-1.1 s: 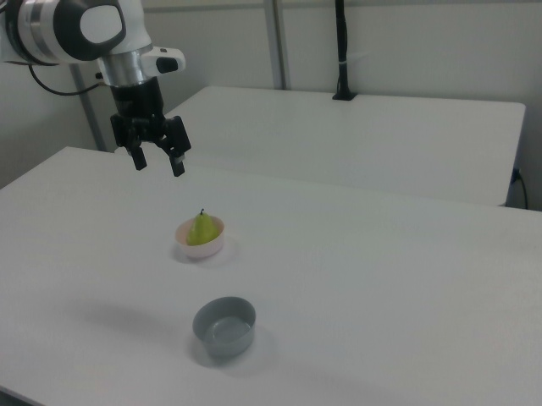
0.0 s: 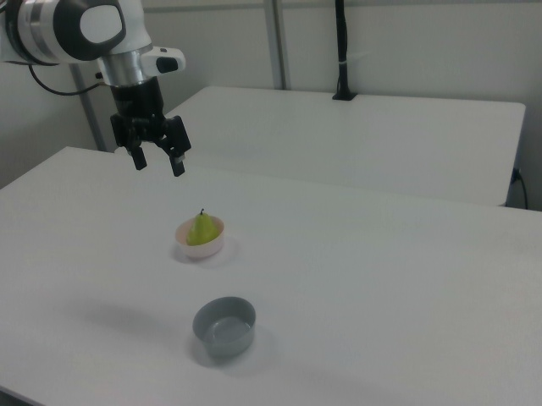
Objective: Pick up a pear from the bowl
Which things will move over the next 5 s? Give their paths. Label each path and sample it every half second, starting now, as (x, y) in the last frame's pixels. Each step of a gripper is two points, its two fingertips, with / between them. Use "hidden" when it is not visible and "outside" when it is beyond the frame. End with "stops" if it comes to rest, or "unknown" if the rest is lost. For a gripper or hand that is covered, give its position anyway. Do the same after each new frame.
green pear: (202, 232) (202, 232) (202, 232) (202, 232) (202, 232) (202, 232) (201, 232) (200, 233) (200, 221) (199, 209) (211, 202)
gripper: (179, 174)/(145, 168) (186, 170)/(151, 165) (198, 181)/(165, 177) (204, 198)/(171, 194) (208, 221)/(177, 218) (212, 226)/(185, 223) (215, 232)/(188, 230) (215, 235)/(192, 233) (215, 233)/(192, 231) (212, 215)/(188, 213) (217, 201)/(193, 199)

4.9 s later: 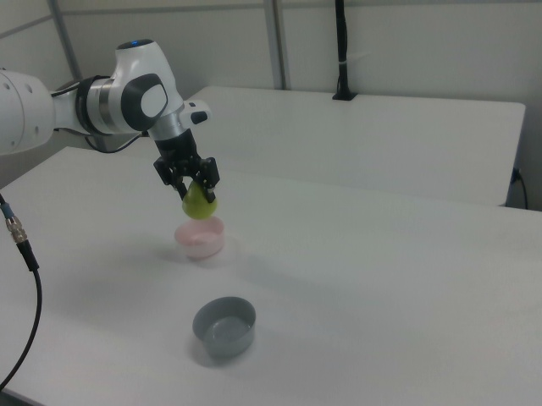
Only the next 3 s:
green pear: (199, 200) (245, 210) (267, 226) (284, 243) (290, 248) stops
gripper: (211, 201)/(188, 200) (257, 210)/(232, 207) (290, 229)/(266, 225) (302, 247)/(278, 243) (307, 243)/(274, 238) (272, 199)/(239, 196) (202, 166)/(170, 164)

